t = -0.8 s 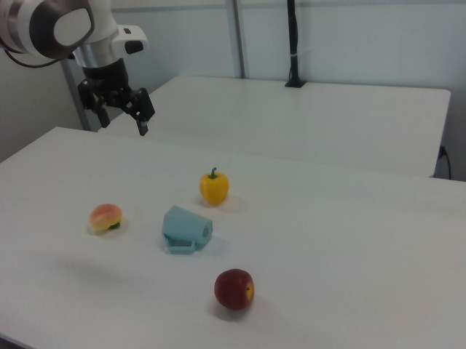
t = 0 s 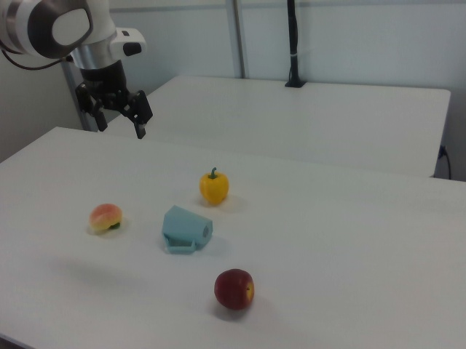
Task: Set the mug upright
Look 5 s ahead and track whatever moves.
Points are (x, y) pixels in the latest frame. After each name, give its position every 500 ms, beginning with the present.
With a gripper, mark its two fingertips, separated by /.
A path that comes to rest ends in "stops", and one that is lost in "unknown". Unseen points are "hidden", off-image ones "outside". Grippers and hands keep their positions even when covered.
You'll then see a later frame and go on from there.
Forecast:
gripper: (141, 136)/(106, 130) (144, 139)/(109, 132) (146, 140)/(111, 132) (146, 140)/(111, 132) (147, 140)/(113, 133) (150, 141)/(115, 134) (139, 146)/(107, 147) (158, 165)/(133, 169) (167, 188)/(147, 193) (180, 201)/(160, 209) (194, 220)/(175, 231)

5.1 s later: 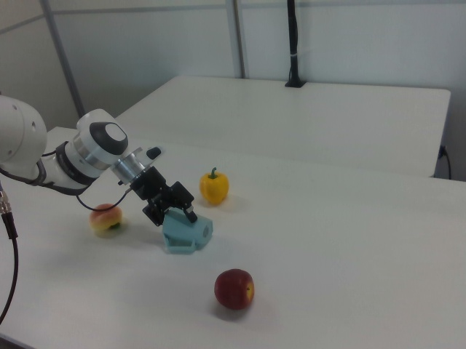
light blue mug: (186, 229) (189, 233) (184, 221) (175, 208) (158, 202) (159, 212) (158, 218) stops
gripper: (196, 222)/(179, 233) (193, 223)/(191, 224) (186, 213)/(186, 213) (178, 203)/(178, 203) (164, 197)/(164, 197) (170, 208)/(170, 208) (168, 221)/(168, 221) (171, 226)/(162, 221) (170, 201)/(137, 185) (149, 147)/(109, 130) (123, 133)/(87, 118)

